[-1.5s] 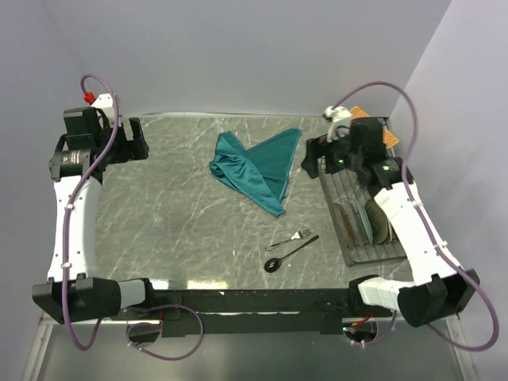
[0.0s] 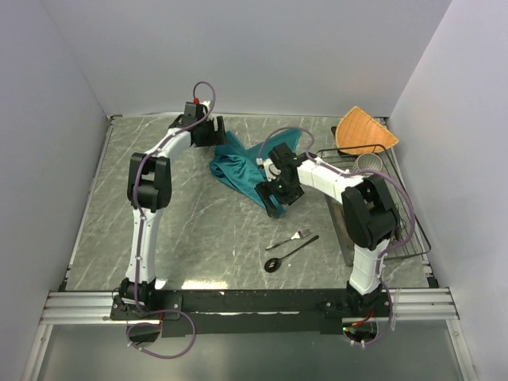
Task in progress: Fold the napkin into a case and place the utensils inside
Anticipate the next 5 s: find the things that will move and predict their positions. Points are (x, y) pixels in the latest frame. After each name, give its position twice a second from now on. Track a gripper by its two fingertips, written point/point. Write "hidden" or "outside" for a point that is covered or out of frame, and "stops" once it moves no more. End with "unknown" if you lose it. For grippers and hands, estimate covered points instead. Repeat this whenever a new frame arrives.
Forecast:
teal cloth napkin: (256, 167) (240, 172) (223, 178) (219, 179) (219, 179) (219, 179) (219, 179) (219, 179) (215, 172) (203, 153) (210, 143)
robot's left gripper: (210, 145)/(227, 143) (199, 160)/(199, 160) (146, 194)/(170, 188) (130, 173)/(153, 173) (136, 176)/(155, 176) (145, 175)/(156, 176) (152, 179)/(165, 183) (158, 178)/(167, 182) (163, 183)/(163, 183) (125, 130)/(125, 130) (99, 104)/(99, 104)
robot's right gripper: (270, 215)/(288, 204) (277, 211)/(295, 200) (266, 197)/(279, 189) (258, 191)/(271, 184) (264, 188)/(278, 184) (263, 191)/(274, 188) (265, 190)/(269, 189) (265, 184)/(265, 184) (268, 182)/(268, 182) (273, 139)/(273, 139) (285, 87)/(285, 87)

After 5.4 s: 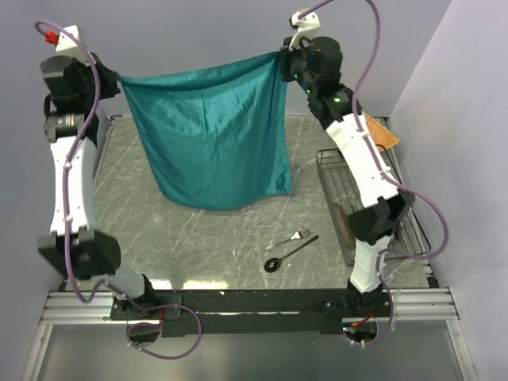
teal cloth napkin: (213, 133) (202, 73) (198, 145) (199, 176) (202, 185) (200, 191) (189, 192) (186, 192) (192, 198) (200, 209) (207, 217)
robot's left gripper: (114, 72)/(114, 72) (98, 44)/(98, 44) (141, 179)/(141, 179) (105, 181)/(126, 179) (120, 206)/(139, 205) (127, 200)/(144, 201) (128, 197)/(128, 197) (115, 152)/(134, 151) (138, 197)/(155, 197) (135, 196)/(152, 196) (151, 176)/(162, 178)
robot's right gripper: (279, 55)/(279, 55) (287, 26)/(287, 26) (256, 179)/(256, 179) (215, 195)/(226, 175) (256, 173)/(271, 163) (254, 195)/(263, 188) (246, 214)/(252, 207) (220, 208)/(228, 201) (248, 194)/(254, 189) (267, 243)/(269, 239) (237, 179)/(243, 174)

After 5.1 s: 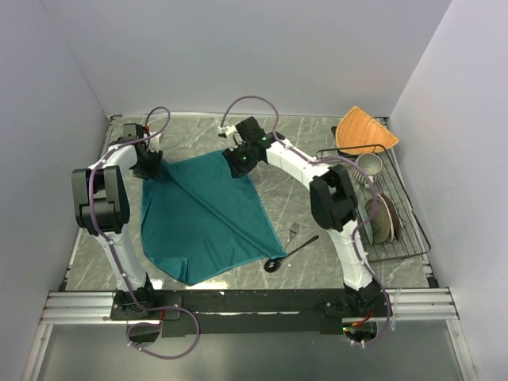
teal cloth napkin: (207, 217) (203, 212) (205, 205) stops
robot's left gripper: (149, 178)/(159, 180) (144, 175)/(150, 176) (105, 174)/(121, 171) (164, 216)/(175, 224) (177, 239)/(185, 251) (176, 249)/(176, 250) (180, 238)/(187, 250) (175, 251)/(177, 254) (163, 254)/(168, 266) (157, 231)/(169, 246) (121, 161)/(140, 160)
robot's right gripper: (232, 177)/(238, 173) (237, 175)/(241, 171) (255, 163)/(259, 159) (247, 160)/(259, 152) (252, 191)/(263, 184) (255, 196)/(265, 190) (256, 196)/(266, 190) (256, 196)/(266, 190) (258, 196)/(267, 190) (257, 195)/(267, 189) (248, 132)/(268, 122)

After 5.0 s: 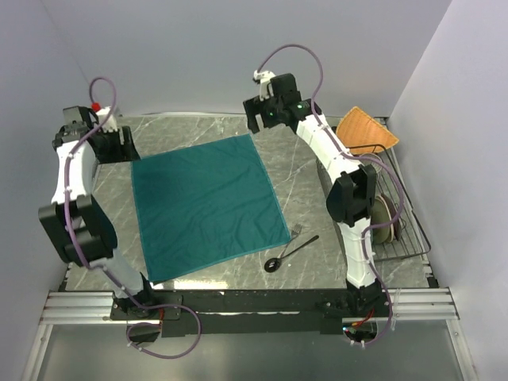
teal cloth napkin: (203, 207) (203, 207) (203, 207) (202, 206) (201, 205) (201, 205) (202, 206) (208, 211) (211, 219) stops
robot's left gripper: (120, 160)/(139, 158) (127, 165)/(140, 160) (132, 163)/(142, 159) (126, 163)/(140, 159) (123, 162)/(137, 158) (125, 161)/(133, 158) (142, 161)/(142, 161) (172, 191)/(172, 191) (160, 236)/(160, 236) (156, 227)/(156, 227) (156, 228)/(156, 228)
robot's right gripper: (248, 128)/(269, 118) (246, 135)/(264, 133) (245, 128)/(263, 129) (250, 141)/(268, 143) (249, 140)/(267, 142) (249, 140)/(267, 142) (249, 142)/(267, 144) (255, 146)/(272, 146) (261, 160)/(276, 160) (274, 183)/(283, 183) (271, 195)/(276, 194)

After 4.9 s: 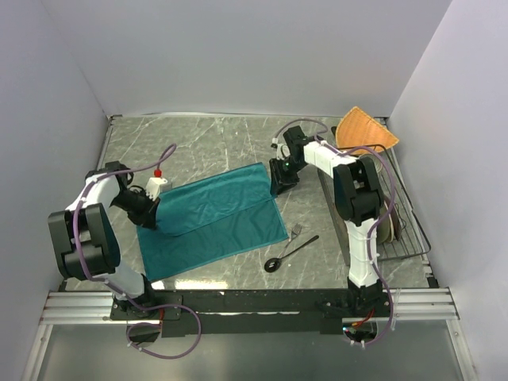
teal cloth napkin: (212, 221) (212, 221) (212, 222) (212, 222) (212, 222) (212, 224) (212, 228) (211, 229) (209, 229) stops
robot's left gripper: (156, 228)/(156, 228) (154, 227)/(154, 227) (154, 230)/(154, 230) (156, 233)/(156, 233) (155, 235)/(155, 235) (153, 238)/(153, 238) (148, 250)/(148, 250) (145, 254)/(145, 254) (134, 235)/(144, 247) (127, 204)/(138, 210) (140, 212)/(146, 216)
robot's right gripper: (271, 194)/(277, 194) (275, 199)/(275, 199) (279, 199)/(279, 199) (273, 204)/(280, 204) (275, 204)/(275, 204) (282, 207)/(282, 207) (287, 226)/(287, 226) (286, 234)/(286, 234) (277, 212)/(291, 205) (258, 175)/(270, 167) (247, 185)/(254, 173)

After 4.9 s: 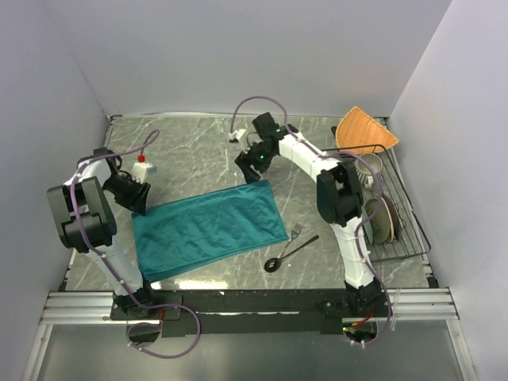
teal cloth napkin: (206, 229) (206, 229) (207, 207) (207, 193) stops
robot's left gripper: (137, 210)/(145, 214) (143, 215)/(143, 215) (146, 179)/(147, 179) (133, 178)/(145, 182) (139, 213)/(146, 217) (139, 214)/(147, 218) (139, 214)/(146, 218) (138, 214)/(146, 218) (138, 213)/(146, 218) (138, 214)/(146, 218) (131, 216)/(139, 216)
robot's right gripper: (247, 182)/(255, 170) (251, 184)/(251, 183) (256, 156)/(256, 156) (263, 165)/(275, 151) (266, 203)/(269, 195) (271, 210)/(273, 203) (271, 209)/(272, 203) (271, 206)/(272, 203) (271, 207)/(273, 202) (274, 204)/(274, 204) (278, 200)/(280, 197)

